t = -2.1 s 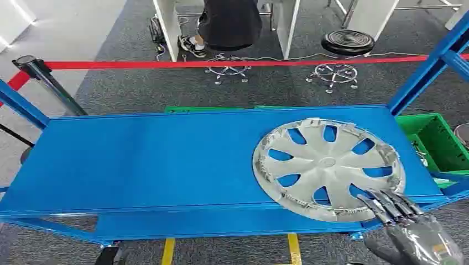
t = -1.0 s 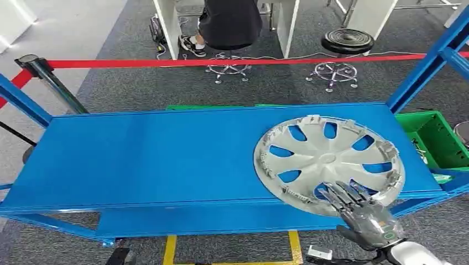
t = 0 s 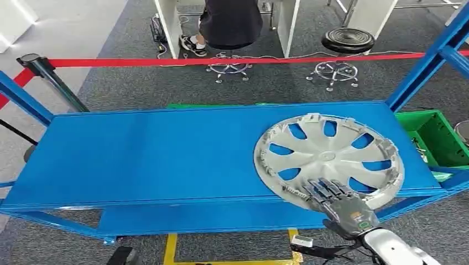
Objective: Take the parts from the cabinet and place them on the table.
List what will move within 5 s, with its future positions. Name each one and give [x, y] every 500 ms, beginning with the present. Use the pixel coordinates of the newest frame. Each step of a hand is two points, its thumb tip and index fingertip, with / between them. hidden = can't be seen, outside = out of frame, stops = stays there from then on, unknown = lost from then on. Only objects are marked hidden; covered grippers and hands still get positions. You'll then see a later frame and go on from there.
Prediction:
silver plastic hubcap: [328, 163] [330, 161] [331, 160] [350, 163] [317, 146] [258, 180] [249, 192] [252, 188] [265, 162] [273, 161] [272, 167]
right robot hand: [324, 221]/[303, 185] [325, 212]/[309, 183] [326, 203]/[314, 181] [338, 203]/[329, 184] [320, 195]/[328, 173] [320, 214]/[317, 184] [332, 214]/[331, 182] [353, 207]/[355, 174] [352, 203]/[363, 174] [353, 204]/[369, 177] [351, 207]/[369, 179]

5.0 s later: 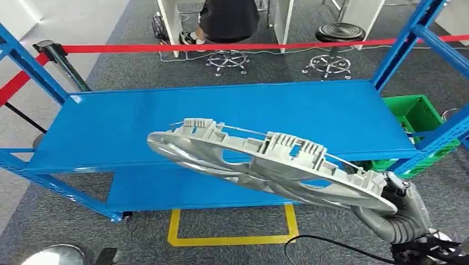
silver plastic hubcap: [272, 167] [270, 168] [276, 176] [274, 182] [272, 181] [275, 177] [287, 170] [304, 168] [321, 177] [366, 178] [452, 167]
right robot hand: [351, 207]/[369, 179] [351, 210]/[368, 181] [349, 214]/[364, 187] [347, 216]/[364, 188] [349, 216]/[366, 188] [355, 212]/[374, 185] [367, 210]/[392, 184] [381, 210]/[410, 185] [393, 220]/[422, 196] [399, 226]/[429, 203] outside

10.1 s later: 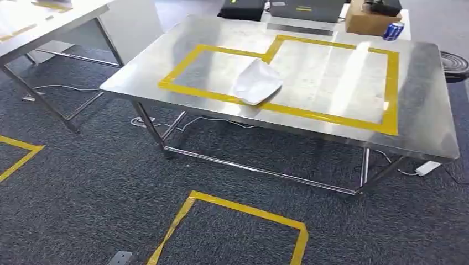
silver plastic hubcap: hidden hidden hidden hidden hidden hidden [422, 112] [344, 90] [330, 92] [320, 94] [295, 101]
right robot hand: outside outside outside outside outside outside outside [340, 102]/[330, 80] [324, 103]/[313, 82] [312, 106]/[302, 86] [305, 119]/[294, 101]

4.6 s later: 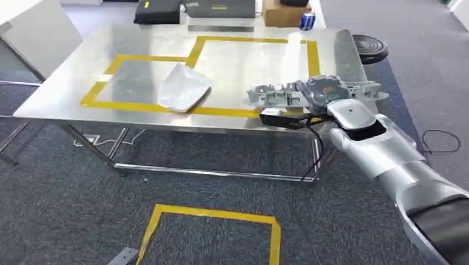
silver plastic hubcap: [317, 95] [290, 102] [287, 104] [287, 109] [286, 113] [289, 115] [286, 120] [284, 114] [286, 101] [279, 85] [282, 76]
right robot hand: [309, 108]/[299, 88] [304, 122]/[293, 105] [305, 126]/[292, 107] [313, 123]/[297, 101] [325, 118]/[307, 92] [396, 104]/[381, 71] outside outside outside outside outside

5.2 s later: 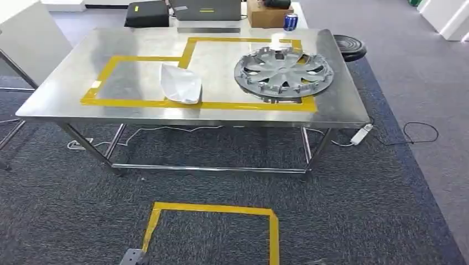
silver plastic hubcap: [284, 72] [289, 59] [256, 50] [205, 42] [155, 45] [103, 52] hidden hidden hidden hidden hidden

